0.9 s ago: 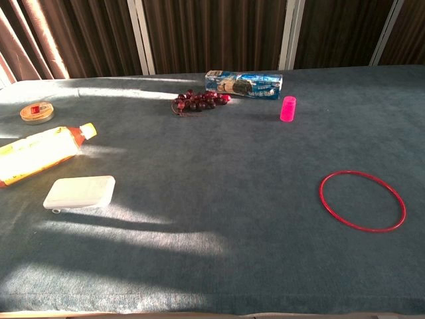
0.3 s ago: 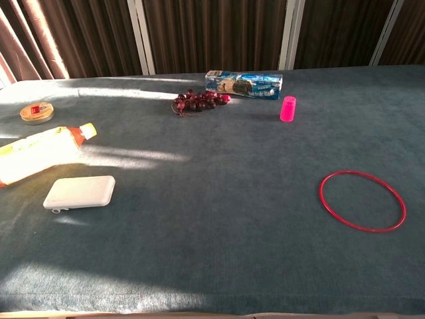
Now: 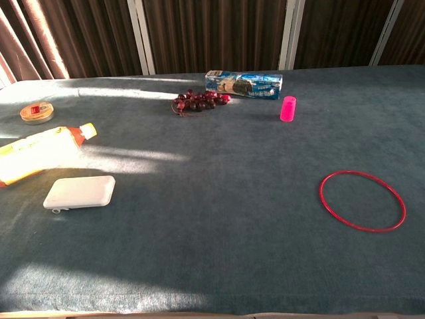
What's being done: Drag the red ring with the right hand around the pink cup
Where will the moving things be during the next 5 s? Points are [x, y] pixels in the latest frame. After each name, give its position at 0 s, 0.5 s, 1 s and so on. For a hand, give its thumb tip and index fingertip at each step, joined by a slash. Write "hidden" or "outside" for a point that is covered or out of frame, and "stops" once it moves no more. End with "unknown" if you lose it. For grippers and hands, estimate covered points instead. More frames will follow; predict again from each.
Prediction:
red ring: [363, 201] [363, 201] [363, 201] [363, 201] [362, 200] [361, 194] [362, 163] [351, 100] [311, 95] [296, 106] [301, 117]
right robot hand: outside [424, 219]/[424, 189] [407, 237]/[392, 215] [391, 235]/[381, 221] [386, 229]/[383, 224] [388, 220]/[385, 217] [389, 183]/[387, 181] [372, 119]/[371, 116] [326, 110]/[326, 107] [306, 118]/[307, 116] [310, 138]/[306, 124]

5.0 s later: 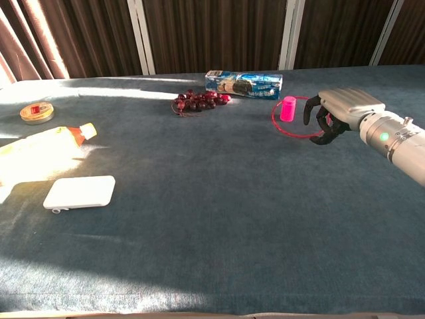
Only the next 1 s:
right robot hand: [310, 138]/[306, 124] [314, 130]/[327, 115] outside

